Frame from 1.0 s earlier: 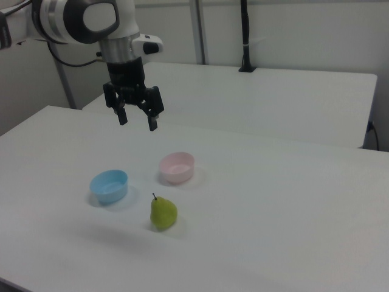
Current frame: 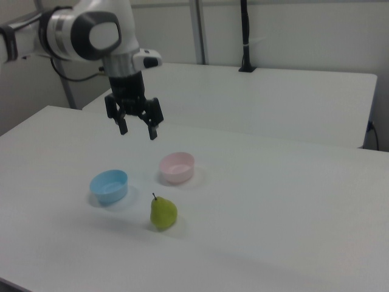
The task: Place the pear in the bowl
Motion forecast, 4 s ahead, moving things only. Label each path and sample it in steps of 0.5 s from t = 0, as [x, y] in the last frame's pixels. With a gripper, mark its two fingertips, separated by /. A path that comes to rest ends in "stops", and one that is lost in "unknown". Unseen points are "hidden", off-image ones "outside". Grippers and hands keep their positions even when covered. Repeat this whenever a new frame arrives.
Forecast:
green pear: [163, 213] [163, 213] [163, 213] [162, 202] [164, 180] [168, 158] [170, 159] [171, 161] [173, 162]
gripper: [154, 137]/[127, 133] [167, 177]/[141, 175] [176, 208]/[149, 208] [175, 210]/[154, 210] [172, 163]/[152, 161] [178, 160]/[162, 156] [185, 162]/[169, 158] [183, 162]/[163, 157] [181, 135]/[159, 128]

